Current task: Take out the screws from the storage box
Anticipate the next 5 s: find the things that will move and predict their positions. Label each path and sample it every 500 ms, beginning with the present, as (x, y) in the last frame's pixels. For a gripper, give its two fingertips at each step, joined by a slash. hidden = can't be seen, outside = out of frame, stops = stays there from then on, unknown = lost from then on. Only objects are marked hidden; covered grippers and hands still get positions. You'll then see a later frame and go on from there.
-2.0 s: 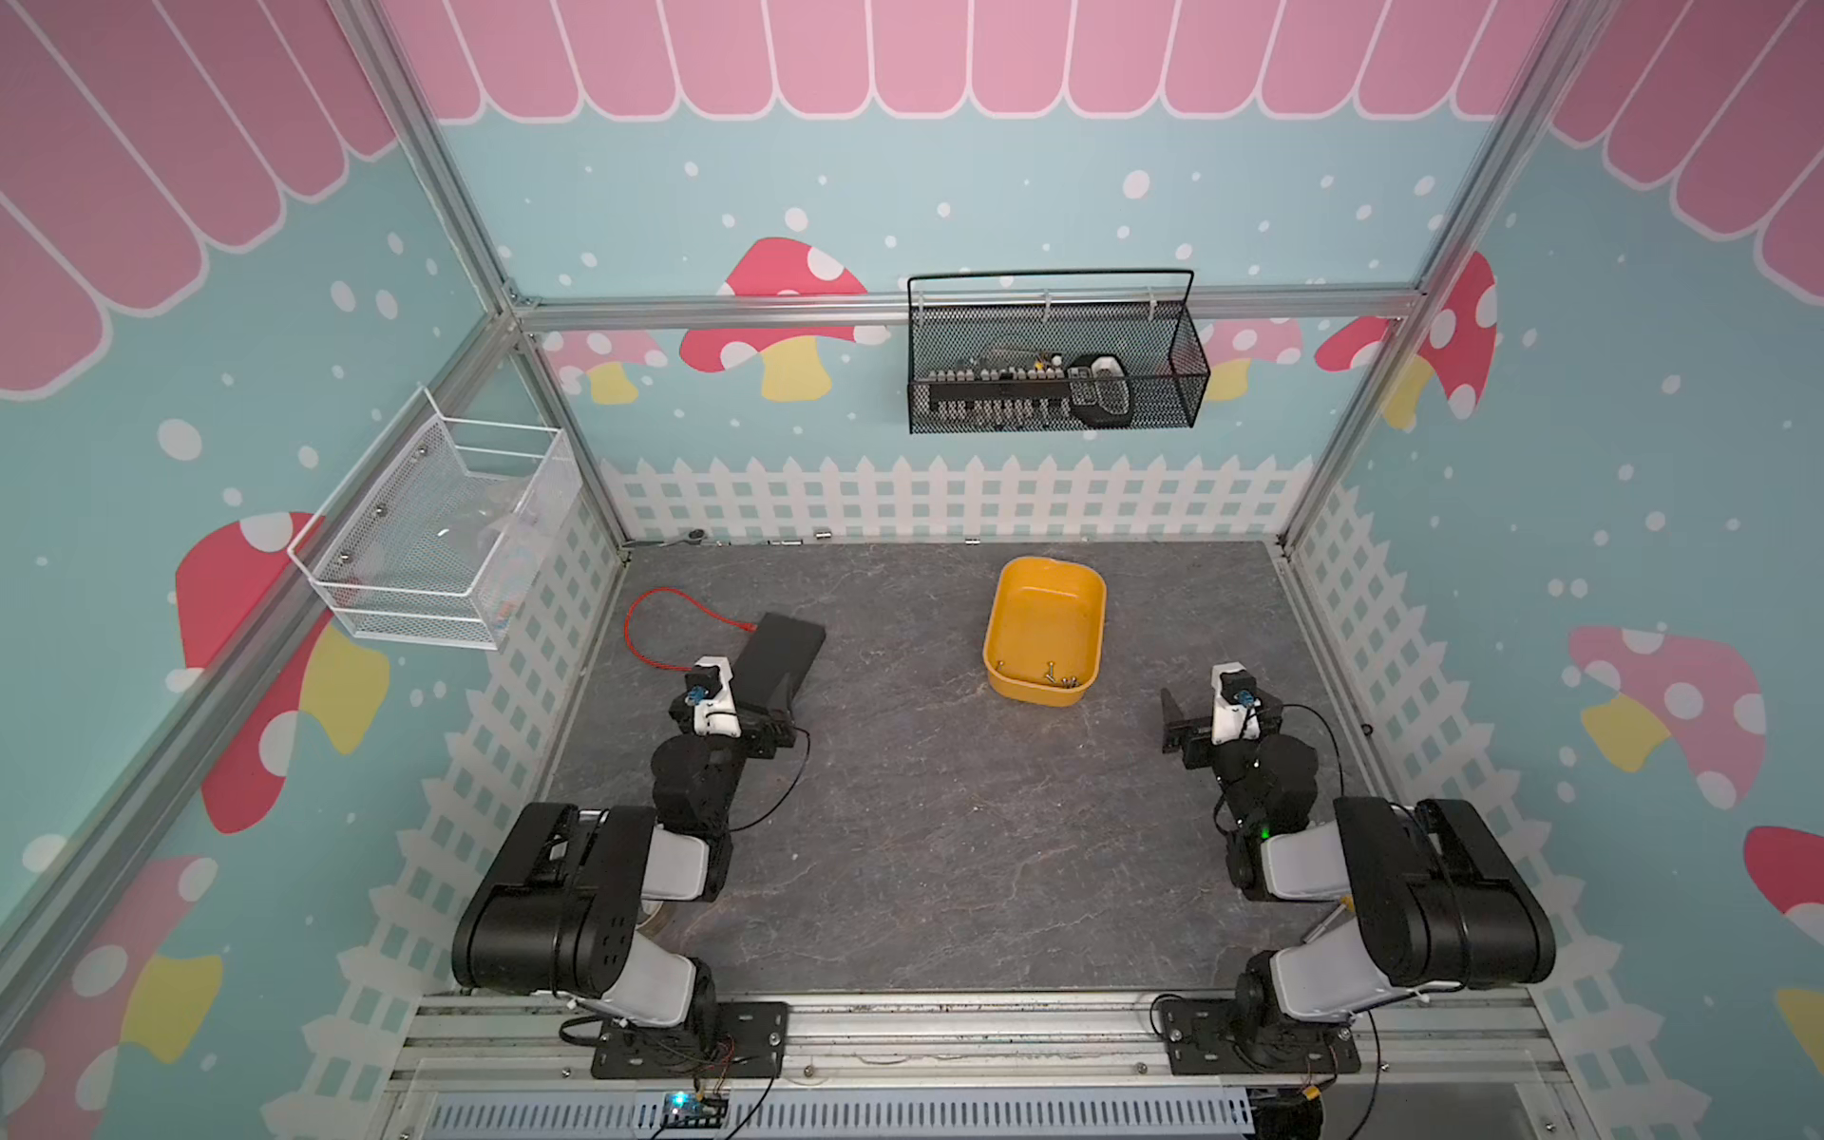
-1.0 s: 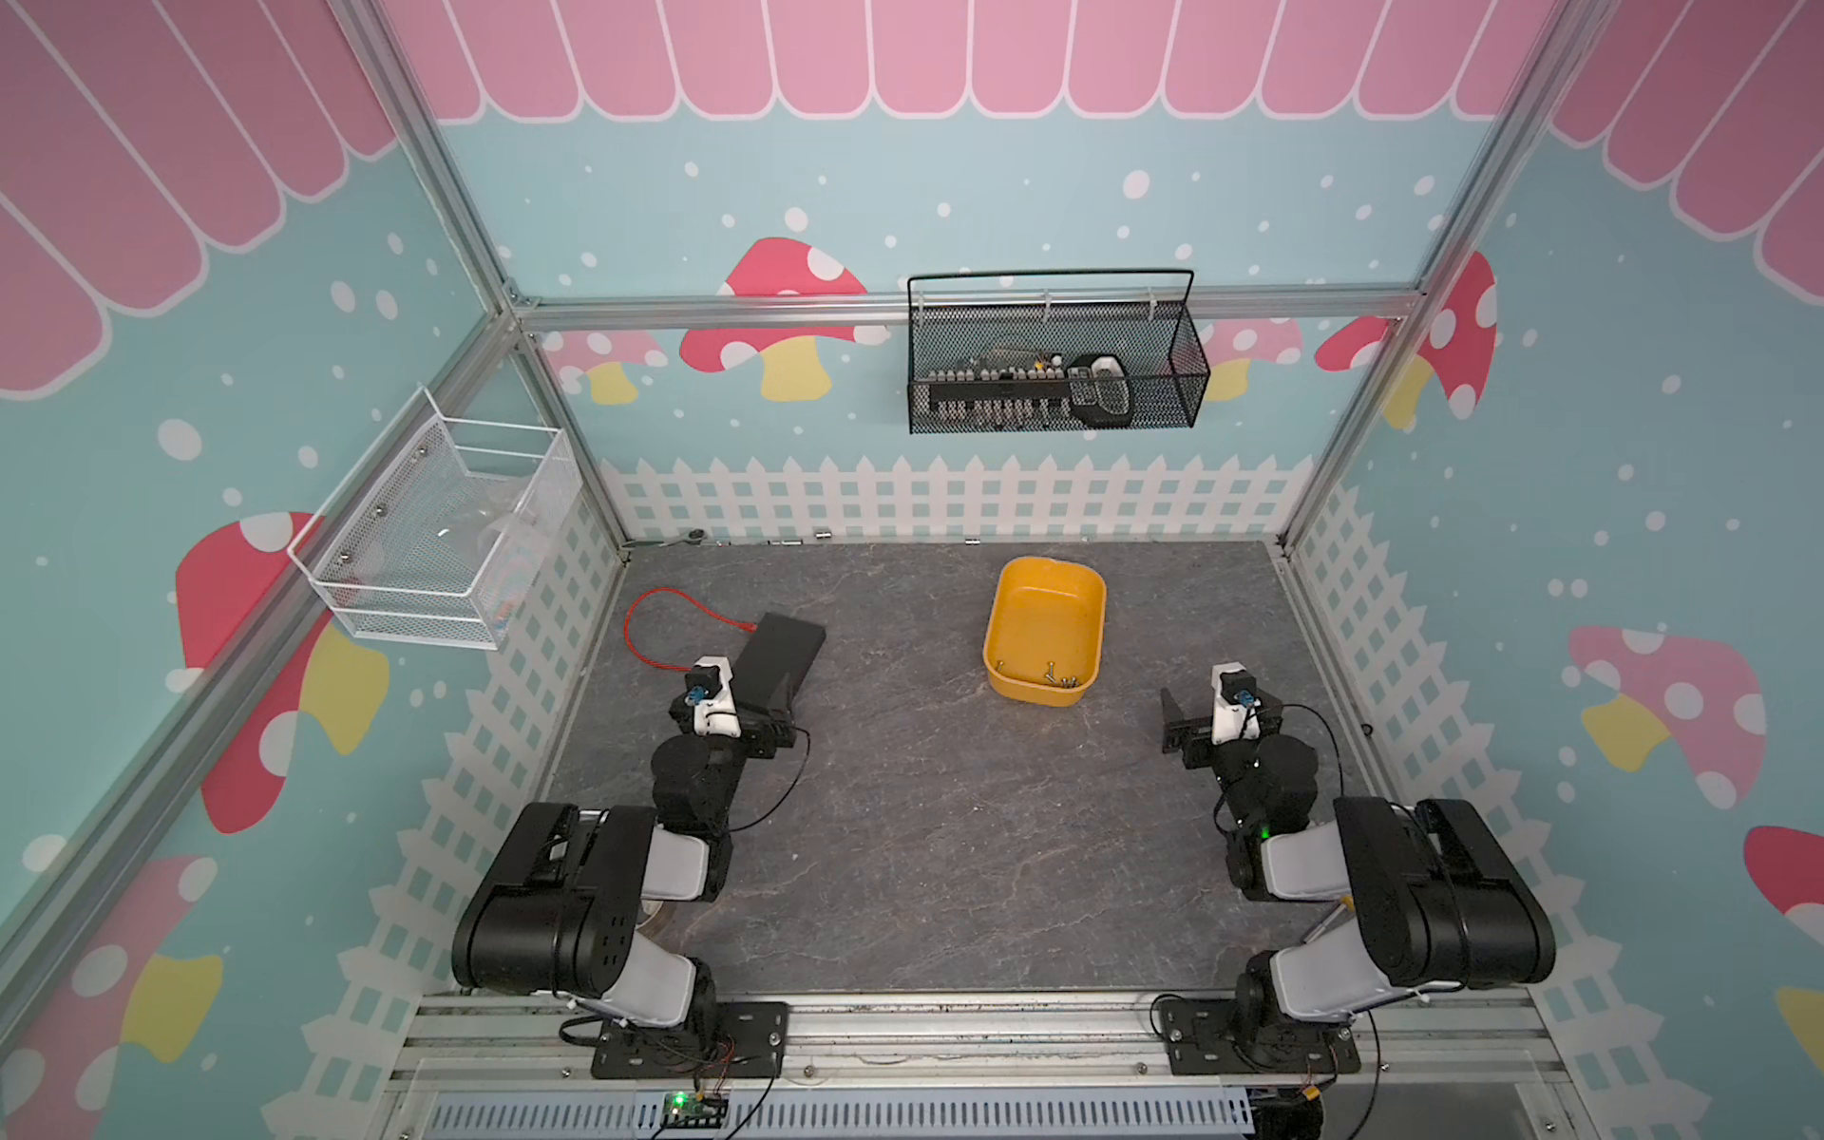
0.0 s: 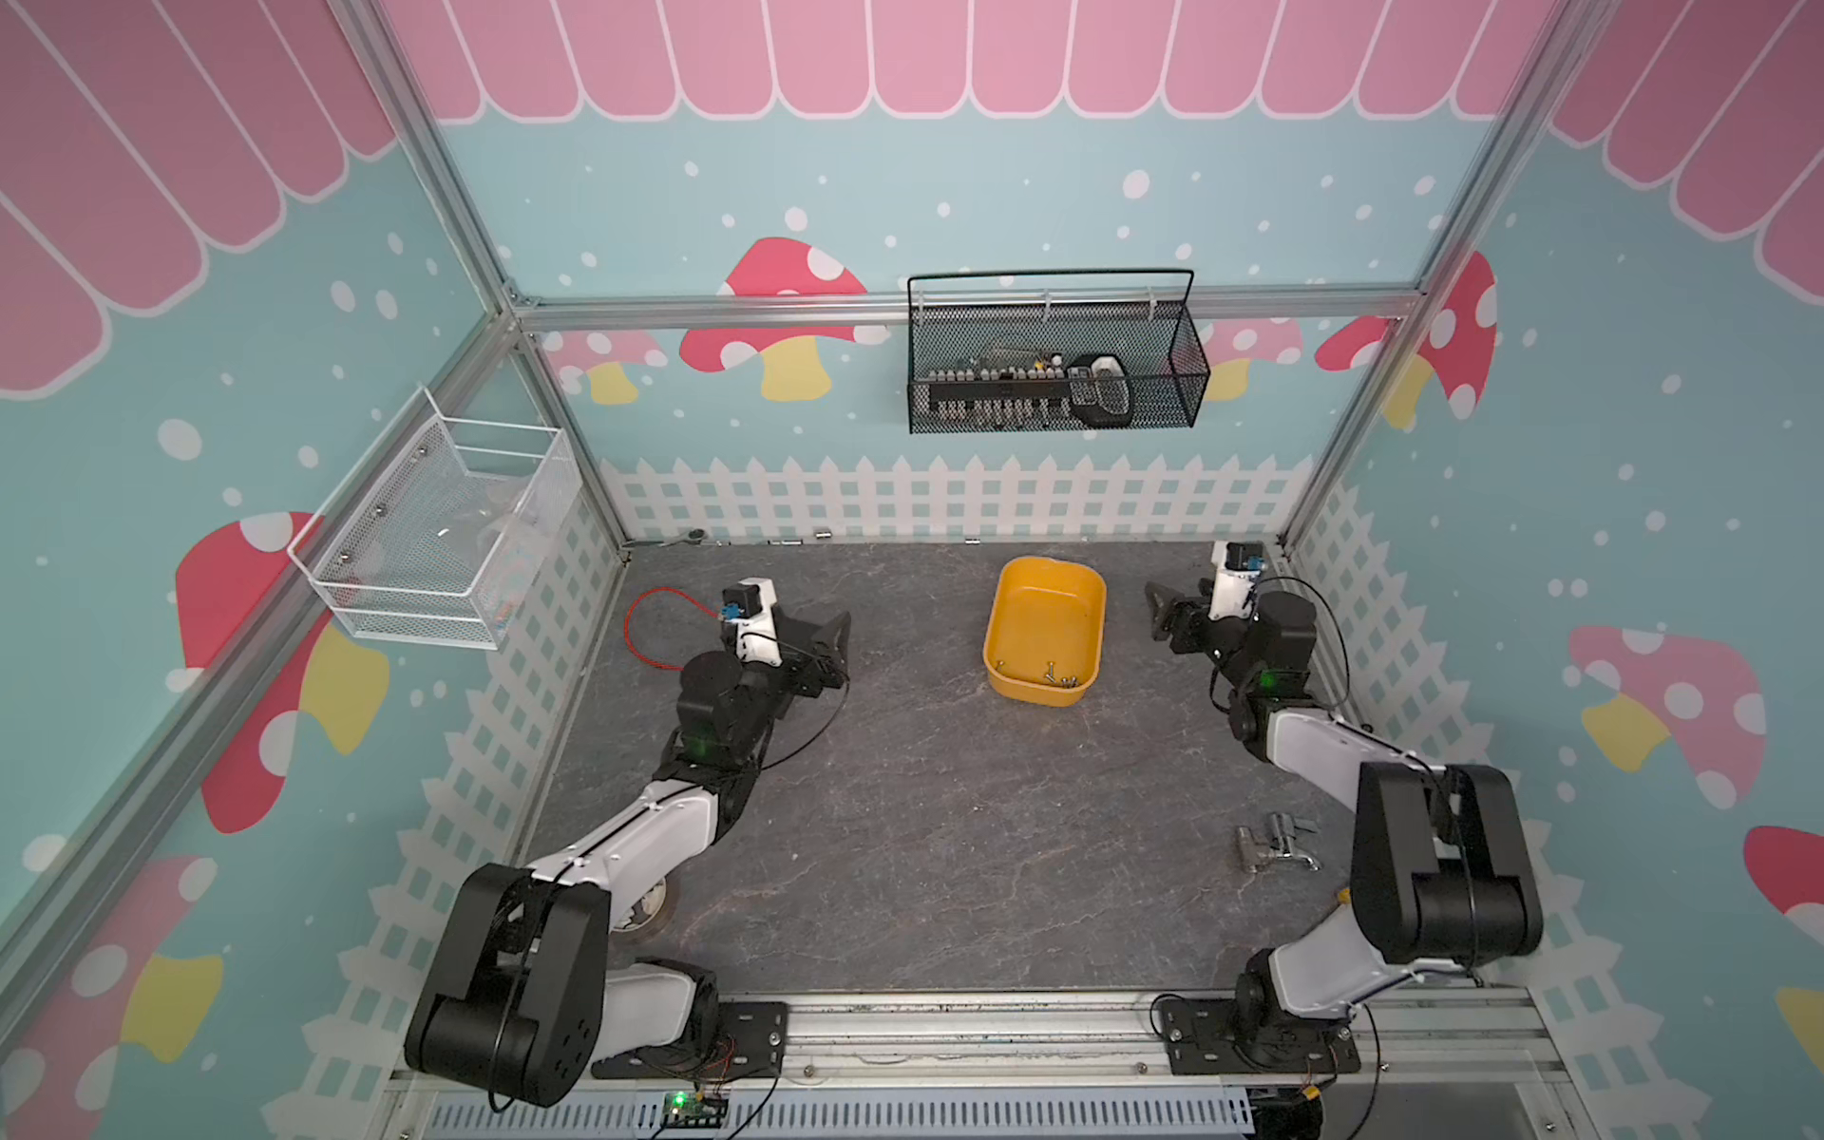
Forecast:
yellow storage box: (1046, 630) (1049, 628) (1050, 626) (1043, 630) (1041, 636) (1033, 665) (1025, 695) (1023, 724) (1012, 773) (991, 796) (975, 807)
small silver screw: (1037, 678) (1049, 677) (1061, 675) (1054, 675) (1054, 680) (1053, 701) (1052, 722) (1047, 736) (1034, 766) (1021, 784) (1012, 795)
small silver screw: (1049, 673) (1059, 674) (1070, 674) (1063, 673) (1063, 677) (1060, 701) (1058, 725) (1053, 741) (1040, 776) (1024, 796) (1012, 807)
small silver screw: (1057, 681) (1066, 681) (1074, 681) (1066, 681) (1066, 686) (1064, 710) (1063, 733) (1056, 750) (1043, 791) (1025, 813) (1012, 824)
robot's left gripper: (783, 611)/(847, 618) (860, 634)/(918, 638) (877, 637)/(934, 639) (886, 643)/(943, 644) (887, 637)/(944, 636) (884, 640)/(941, 636) (896, 650)/(952, 647) (918, 679)/(964, 676) (933, 705)/(960, 703) (921, 725)/(947, 722) (914, 708)/(946, 706)
robot's right gripper: (1149, 585)/(1200, 584) (1077, 617)/(1102, 618) (1068, 629)/(1091, 629) (1079, 623)/(1106, 624) (1079, 650)/(1101, 652) (1085, 636)/(1089, 637) (1077, 706)/(1081, 707) (1077, 714)/(1082, 714) (1068, 791)/(1072, 792) (1030, 808)/(1044, 810) (1031, 773)/(1049, 775)

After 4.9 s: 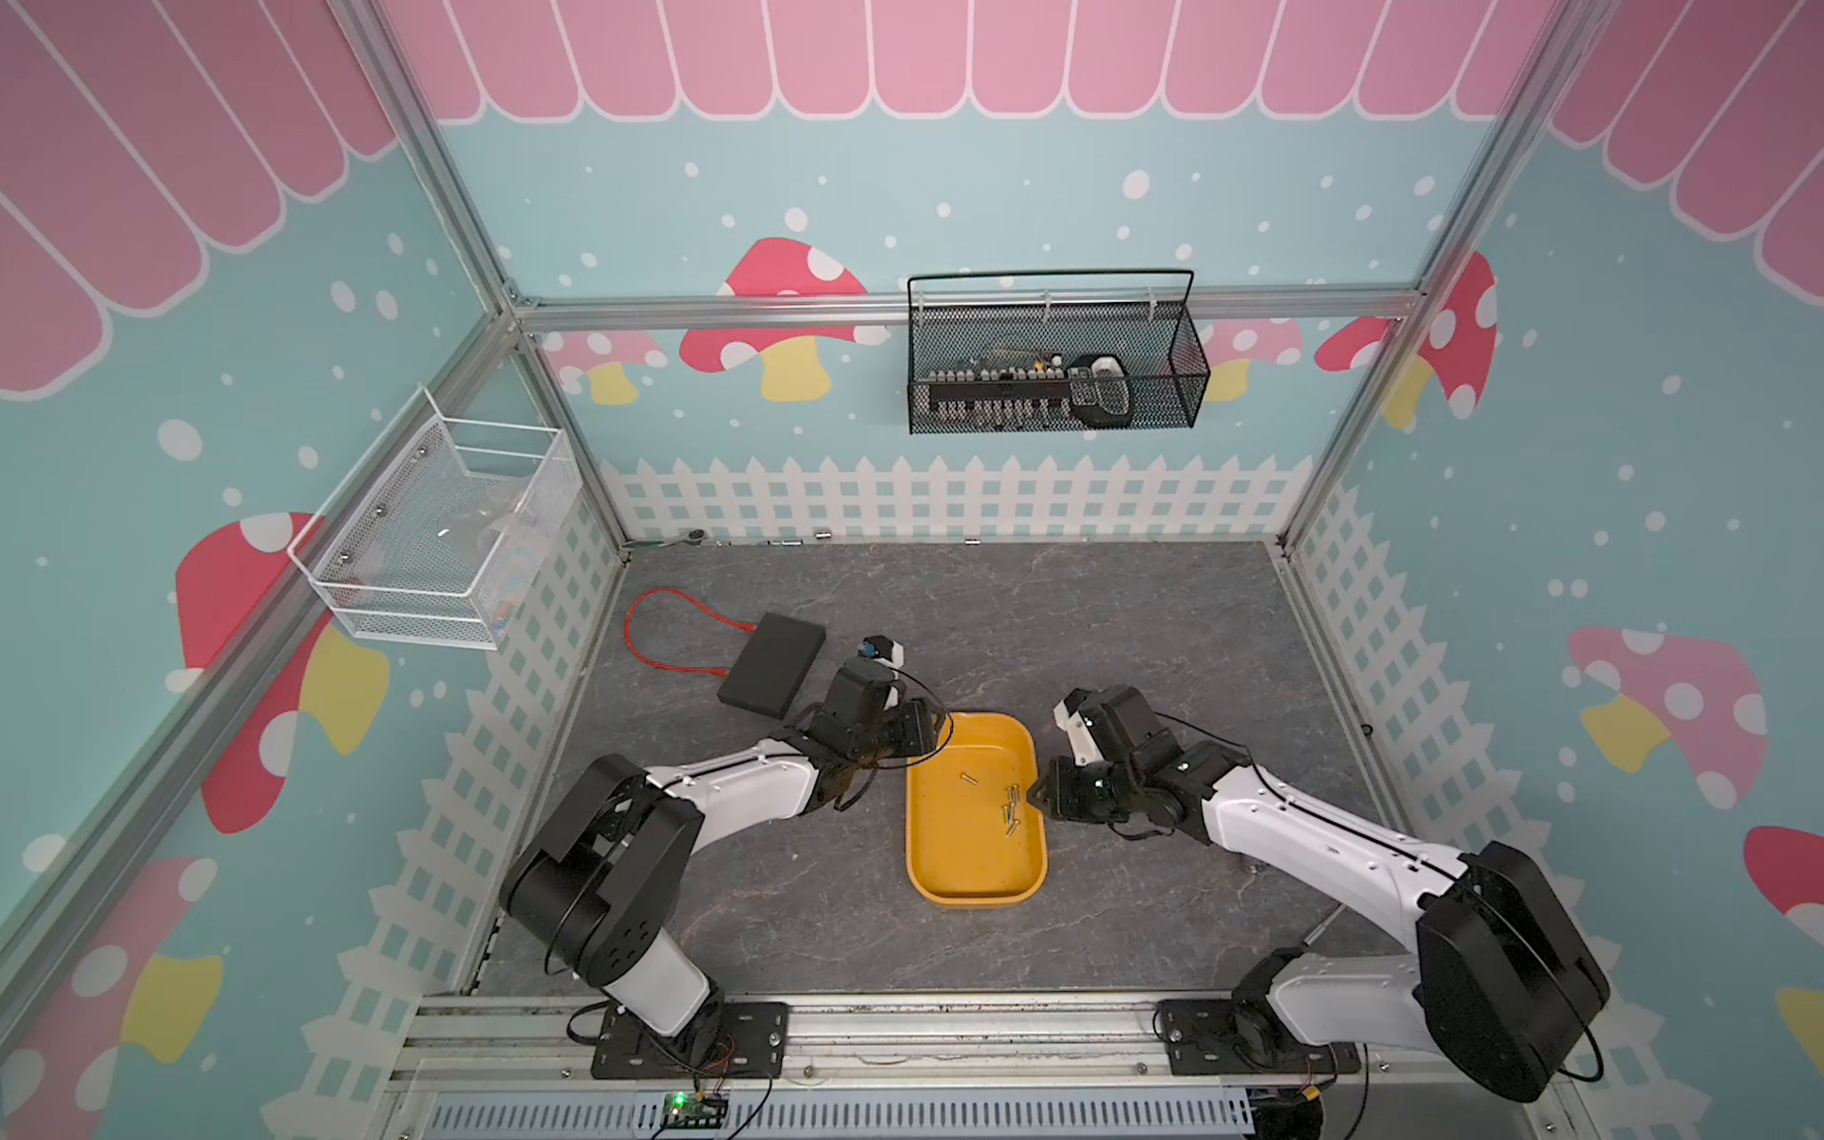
small silver screw: (1012, 795) (1012, 795) (1012, 795) (1012, 795) (1012, 795) (1012, 795) (1012, 795) (1012, 795) (1006, 793) (959, 773) (912, 754)
robot's left gripper: (911, 719)/(944, 716) (974, 743)/(997, 746) (1003, 769)/(1024, 773) (1007, 784)/(1021, 787) (1003, 793)/(1016, 797) (1008, 790)/(1017, 793) (1003, 787)/(1016, 792) (1005, 785)/(1015, 788) (1010, 785)/(1013, 786) (992, 765)/(995, 766) (907, 732)/(909, 732)
robot's right gripper: (1029, 796)/(1046, 798) (1036, 754)/(1053, 754) (1059, 725)/(1075, 726) (1065, 715)/(1081, 715) (1065, 714)/(1082, 715) (1064, 714)/(1081, 714) (1063, 714)/(1080, 714) (1062, 711)/(1078, 712) (1061, 711)/(1078, 711) (1056, 714)/(1072, 714) (991, 757)/(1007, 753)

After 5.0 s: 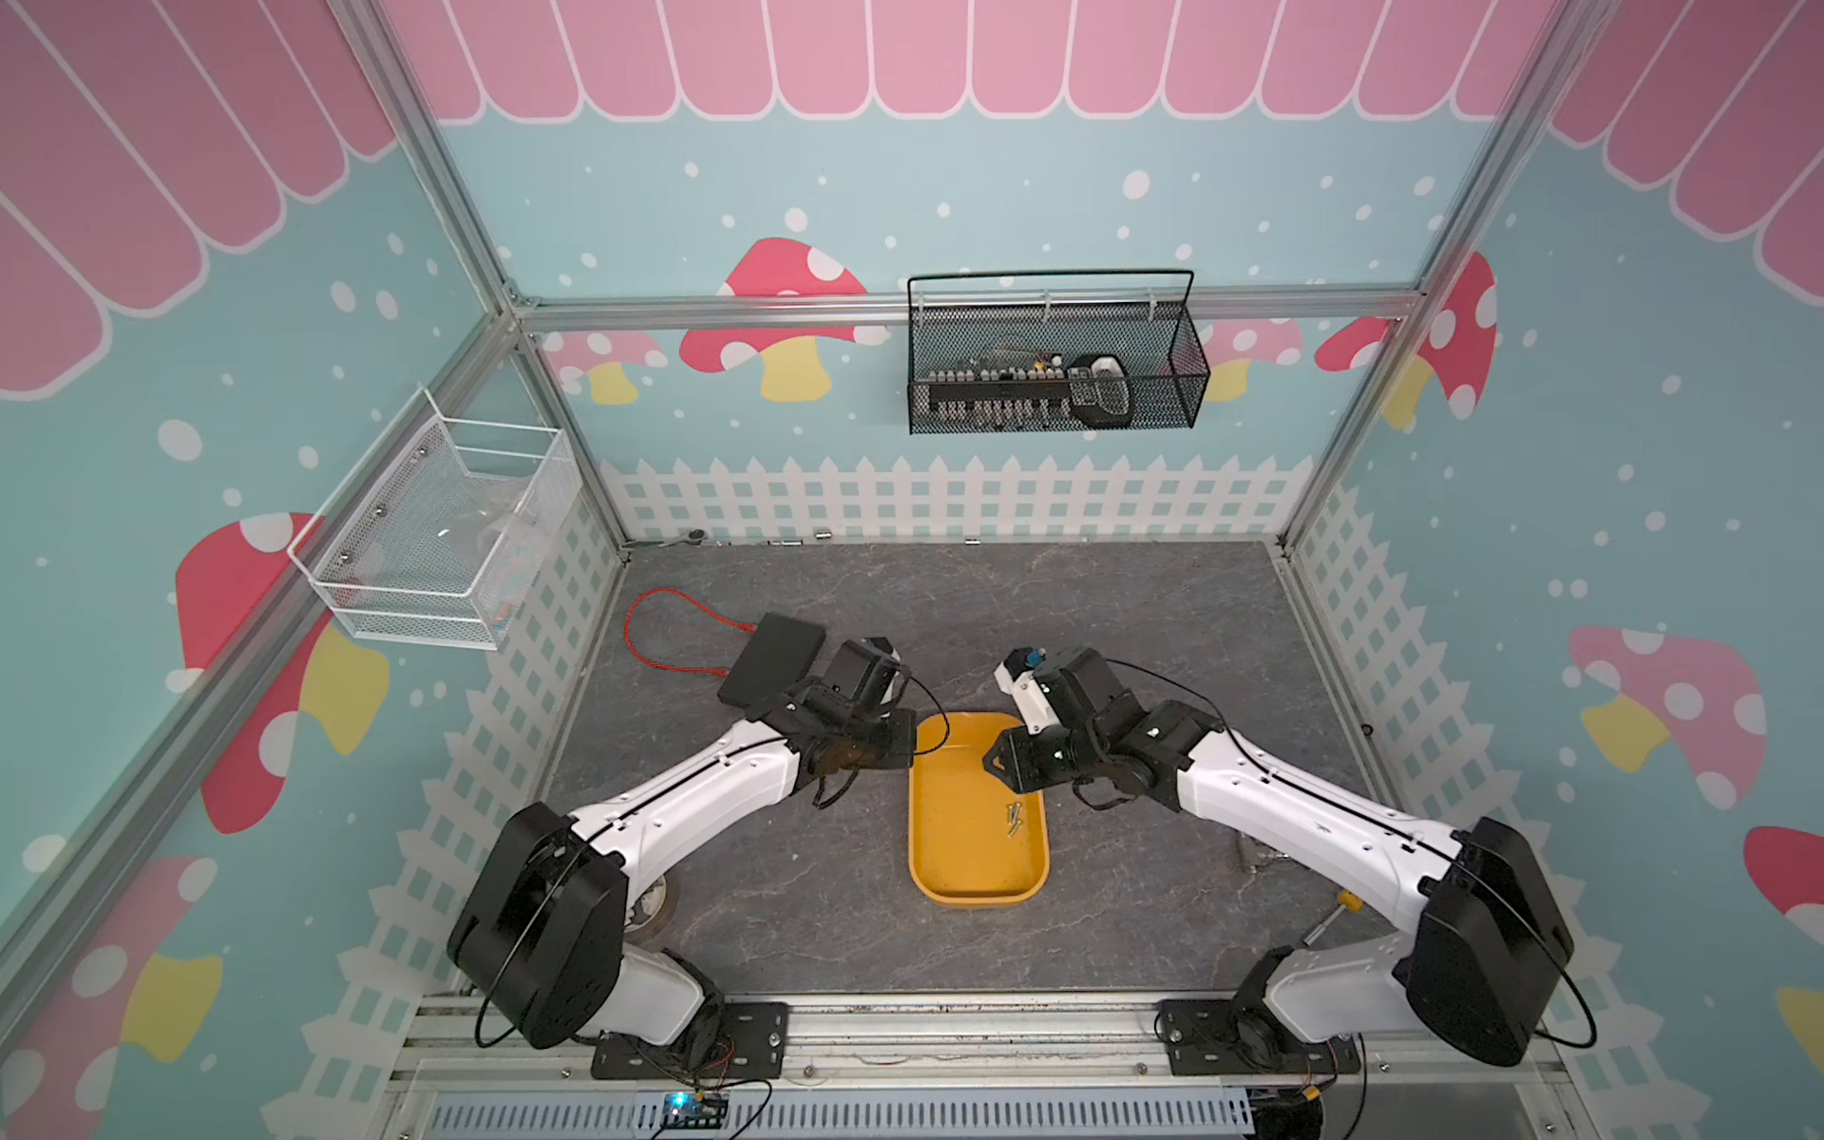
small silver screw: (909, 752) (895, 786) (886, 807) stops
robot's left gripper: (903, 739)/(906, 739) (881, 787)/(885, 787) (887, 803)/(891, 803) (881, 795)/(902, 795) (980, 738)/(1000, 740) (991, 803)/(1013, 808) (1006, 816)/(1029, 823) (1011, 808)/(1029, 814) stops
robot's right gripper: (987, 762)/(1003, 758) (989, 796)/(1013, 789) (992, 810)/(1013, 803) (993, 801)/(1015, 793) (1044, 752)/(1065, 749) (1048, 767)/(1069, 766) (1045, 760)/(1065, 759) stops

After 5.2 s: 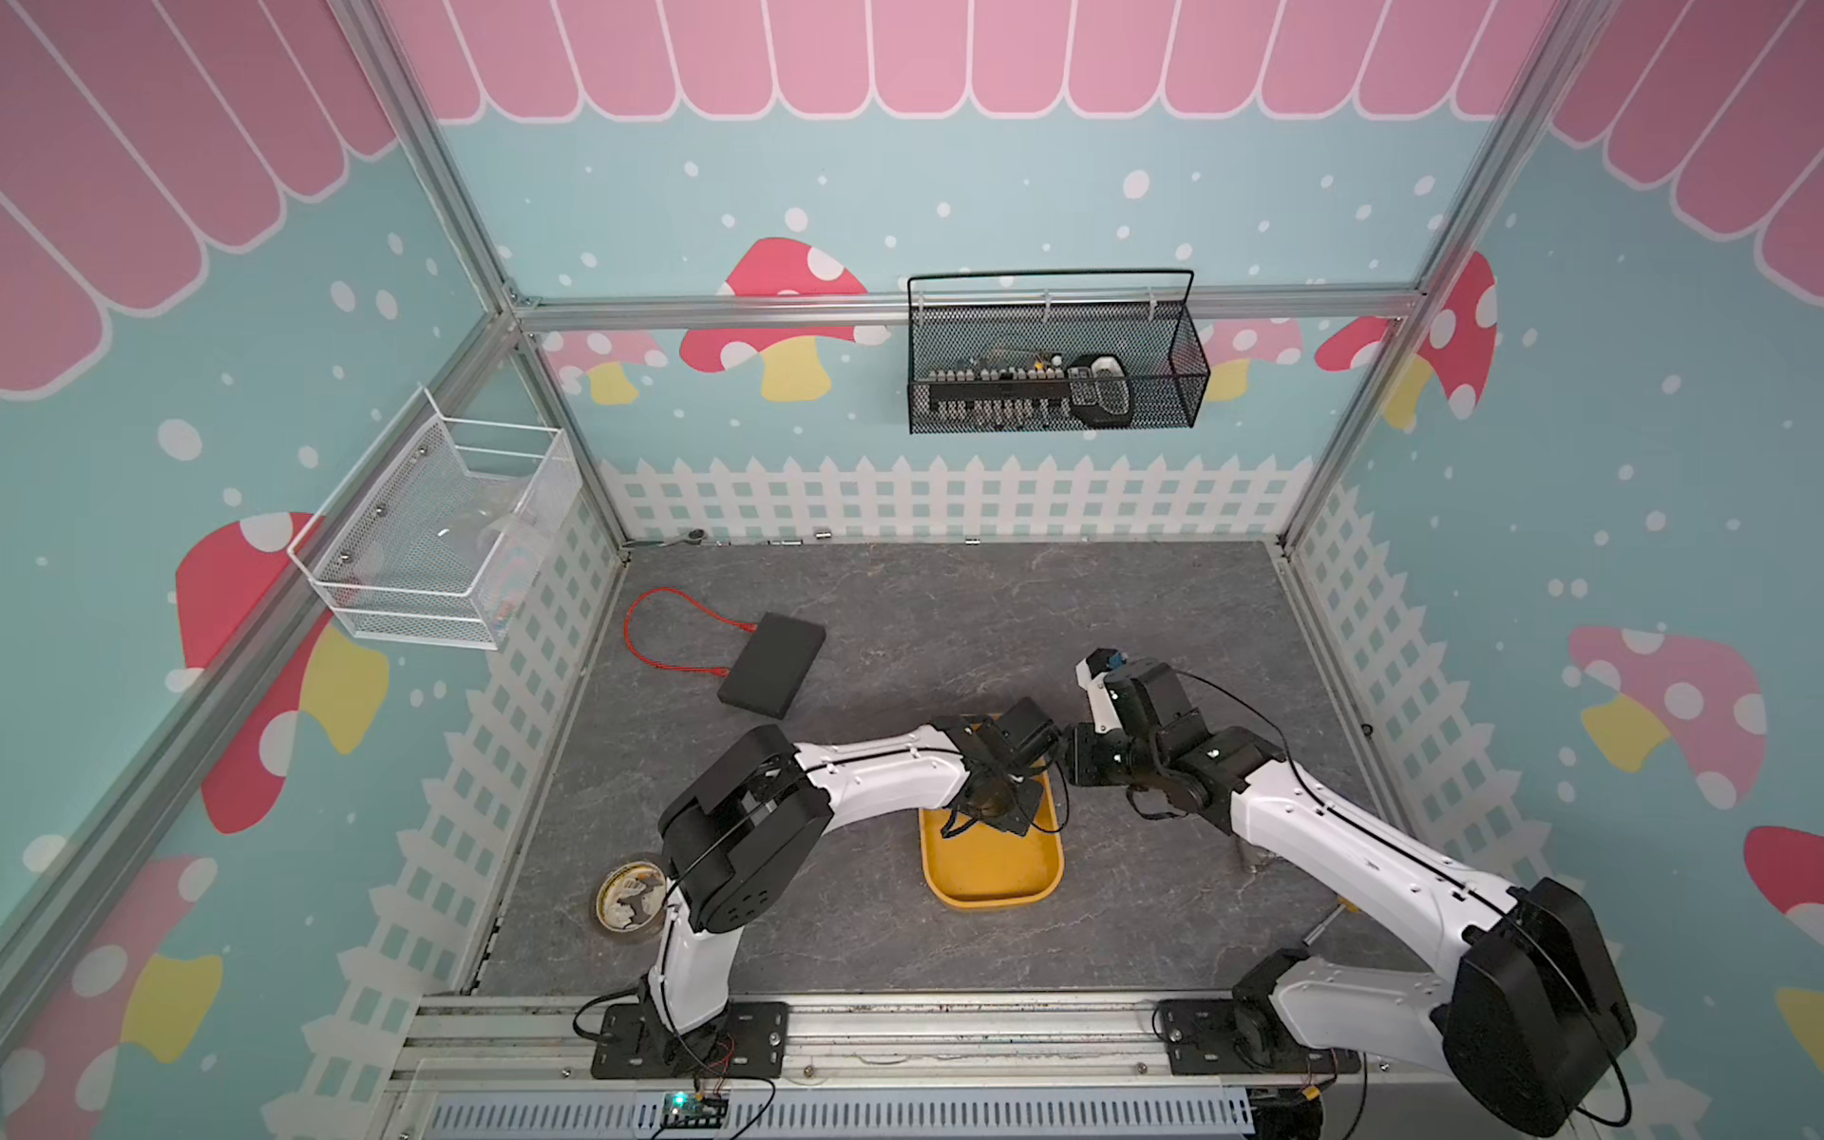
small silver screw: hidden hidden (1023, 821) (1023, 821) (1023, 821) hidden hidden hidden hidden (949, 724) (939, 739)
robot's left gripper: (1009, 809)/(1011, 810) (903, 687)/(905, 687) (869, 786)/(870, 786) (865, 779)/(887, 780) (993, 742)/(1010, 751) (1015, 821)/(1030, 836) (1011, 824)/(1027, 839) (1024, 823)/(1036, 834) (1029, 826)/(1032, 828) (999, 771)/(1001, 771) (889, 752)/(891, 752)

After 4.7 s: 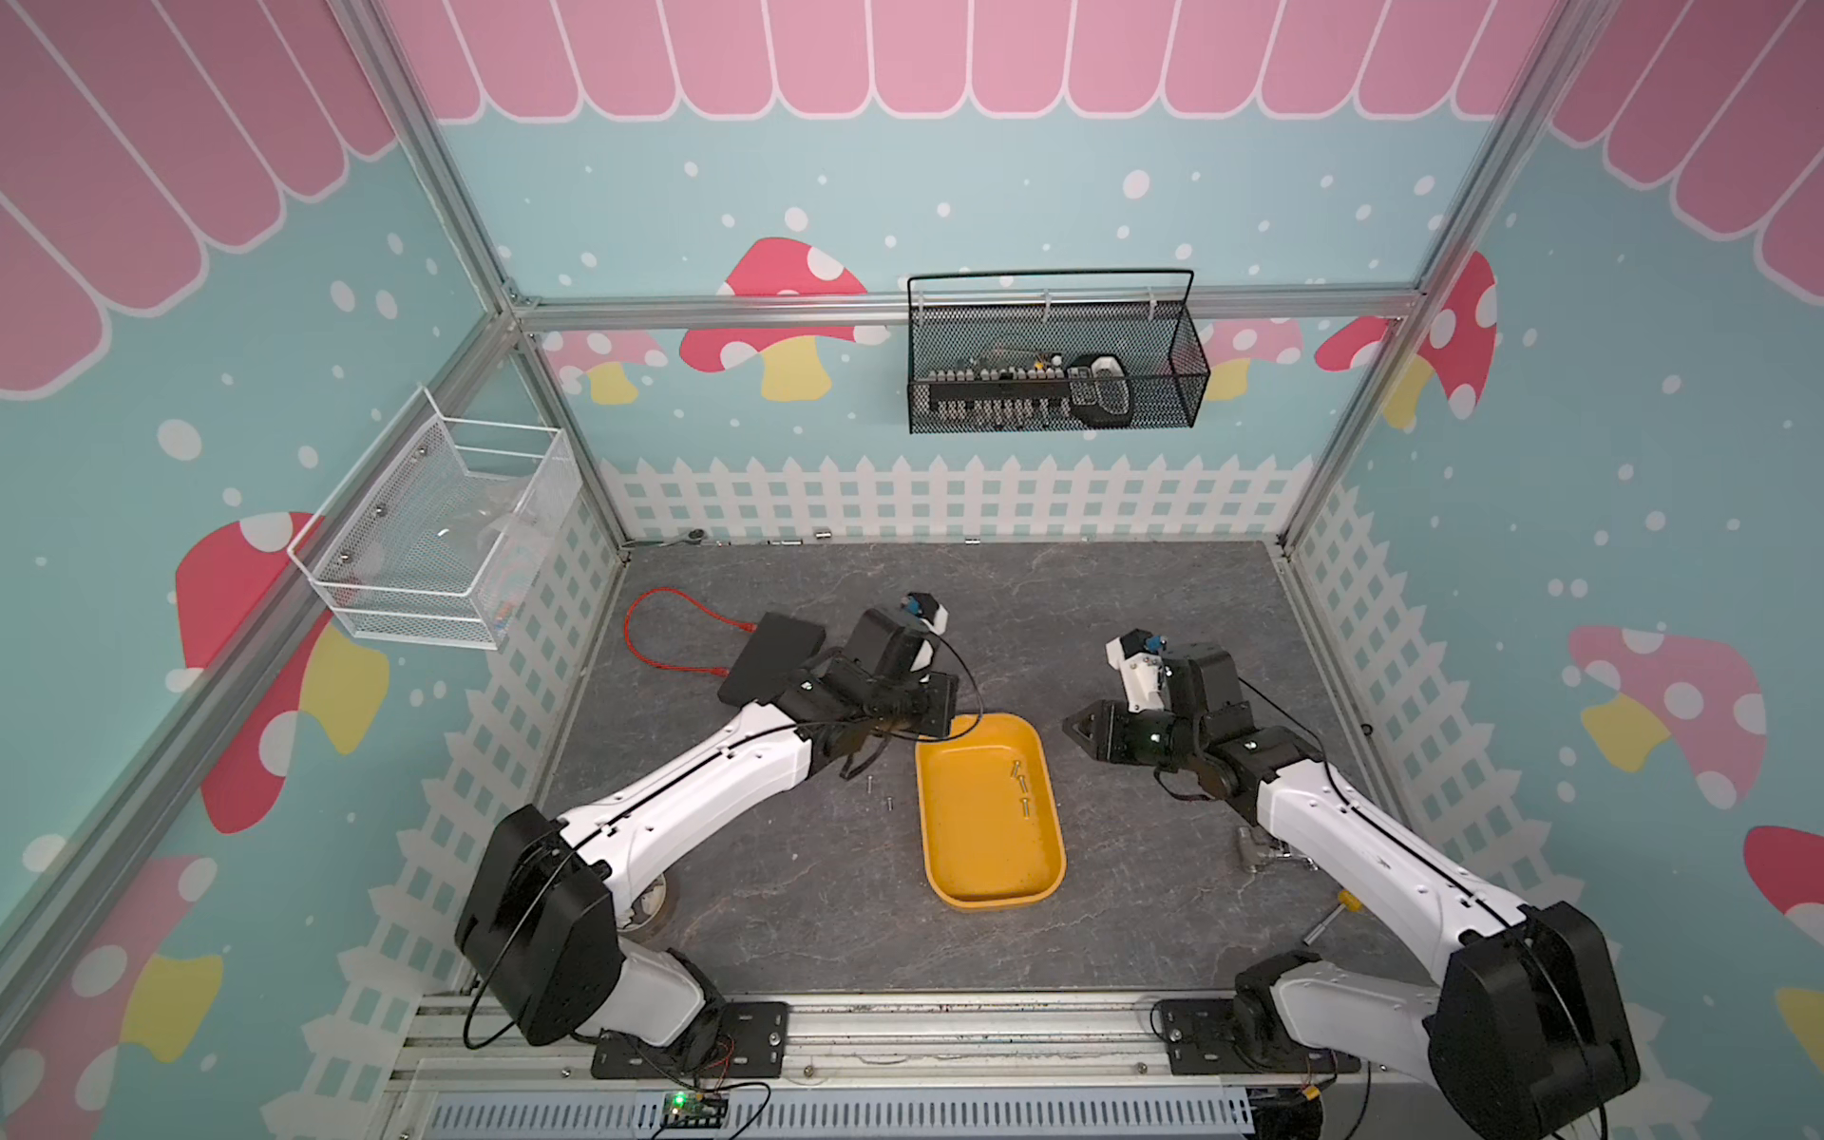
small silver screw: (949, 724) (933, 750) (917, 775) (901, 801) hidden hidden (901, 829) stops
robot's left gripper: (951, 698)/(952, 698) (886, 766)/(887, 767) (879, 773)/(894, 773) (941, 714)/(961, 716) (1004, 785)/(1023, 789) (1005, 803)/(1028, 809) (1017, 802)/(1040, 809) (1022, 799)/(1038, 805) stops
robot's right gripper: (1065, 724)/(1081, 726) (1025, 743)/(1040, 742) (1015, 754)/(1031, 752) (1033, 736)/(1052, 735) (1061, 728)/(1084, 729) stops

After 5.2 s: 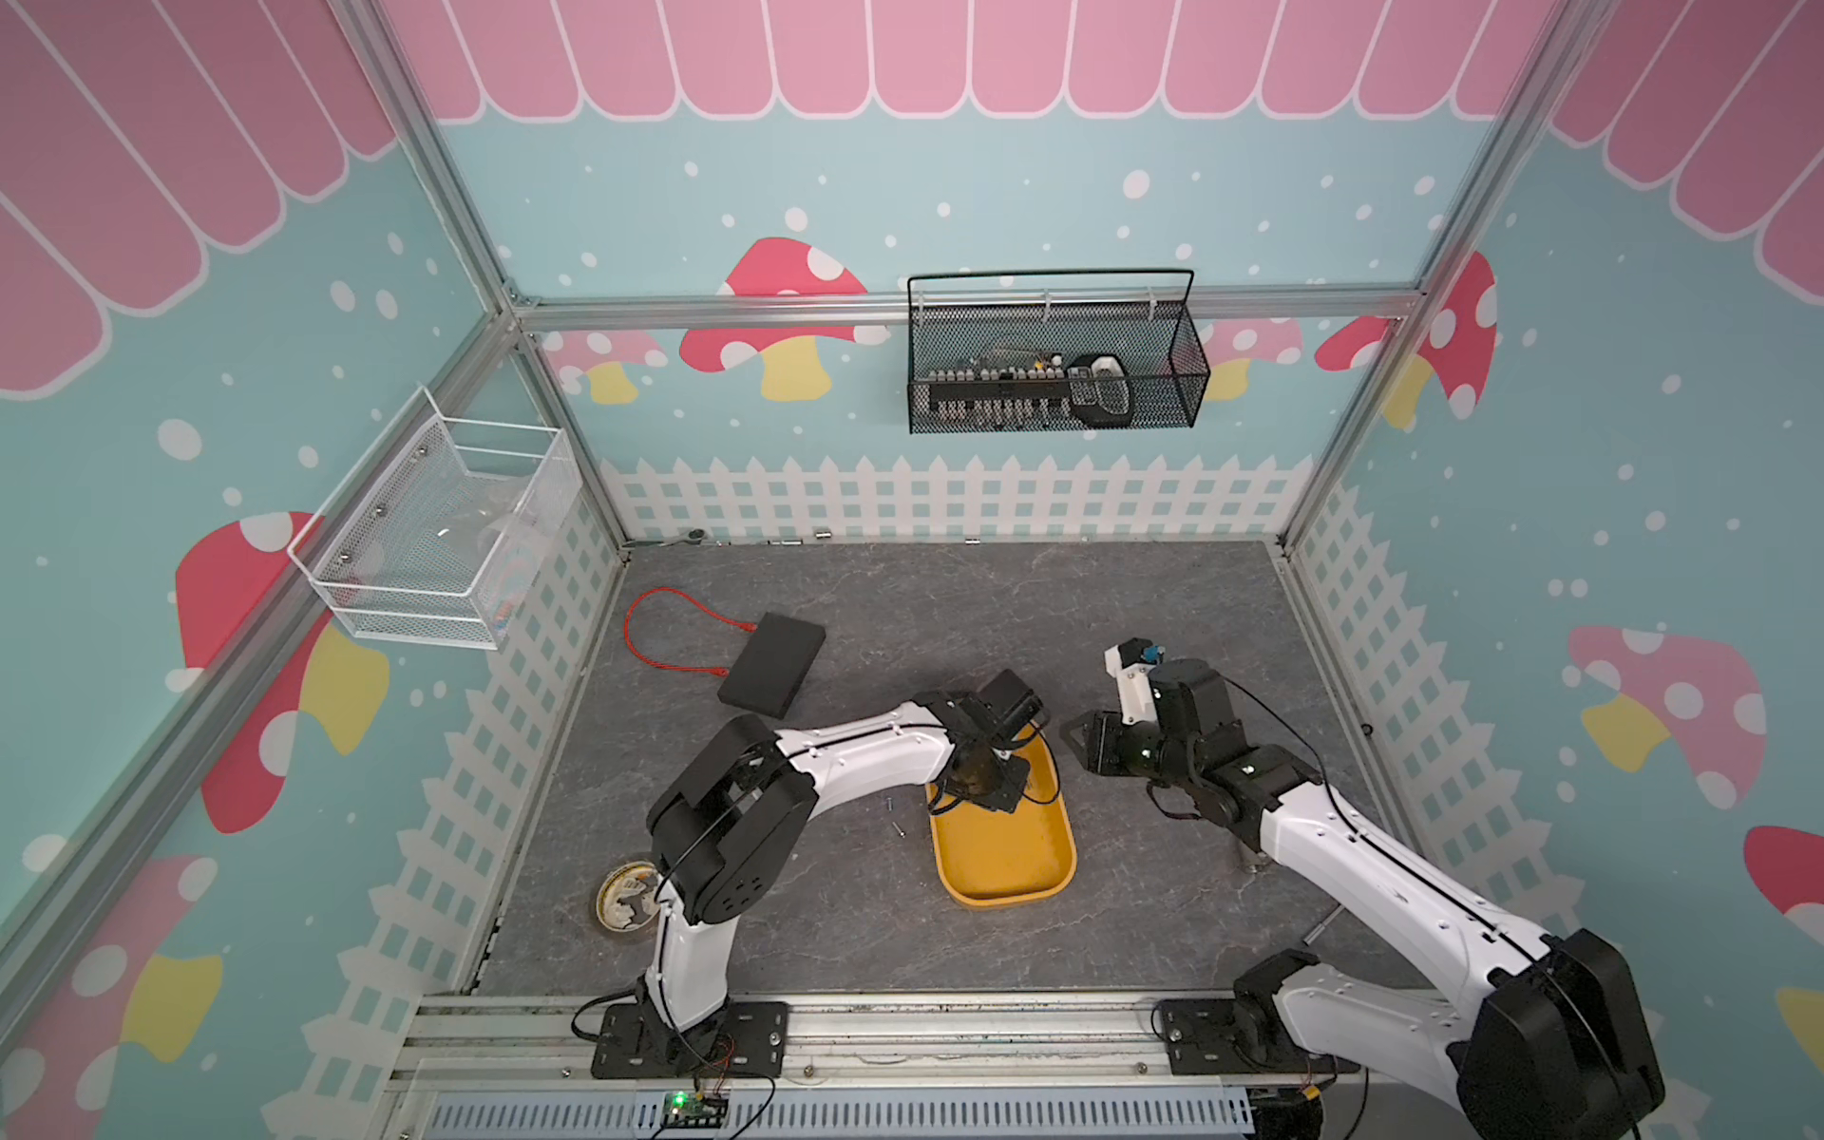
robot's left gripper: (999, 792)/(1002, 793) (939, 723)/(941, 723) (883, 763)/(884, 763) (893, 751)/(907, 750) (1007, 762)/(1026, 766) (1015, 780)/(1040, 786) (1011, 780)/(1034, 786) (1017, 777)/(1034, 782) stops

